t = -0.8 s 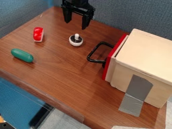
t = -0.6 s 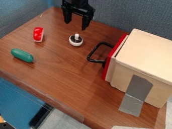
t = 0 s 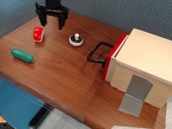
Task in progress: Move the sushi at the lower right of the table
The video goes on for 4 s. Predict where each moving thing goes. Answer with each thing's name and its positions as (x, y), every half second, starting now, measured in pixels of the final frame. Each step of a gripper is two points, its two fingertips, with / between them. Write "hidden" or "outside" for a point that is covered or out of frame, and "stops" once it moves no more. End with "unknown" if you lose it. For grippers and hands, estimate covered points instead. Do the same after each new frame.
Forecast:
red and white toy sushi: (38, 34) (38, 34) (39, 35) (42, 34) (49, 39) (53, 55) (58, 71) (54, 76) (56, 77)
black robot gripper: (44, 26)/(60, 30) (34, 30)/(51, 33) (31, 33)/(46, 36) (36, 35)/(48, 38) (44, 40)/(55, 43) (48, 55)/(59, 60) (52, 71)/(64, 76) (49, 75)/(60, 82) (46, 74)/(63, 84)

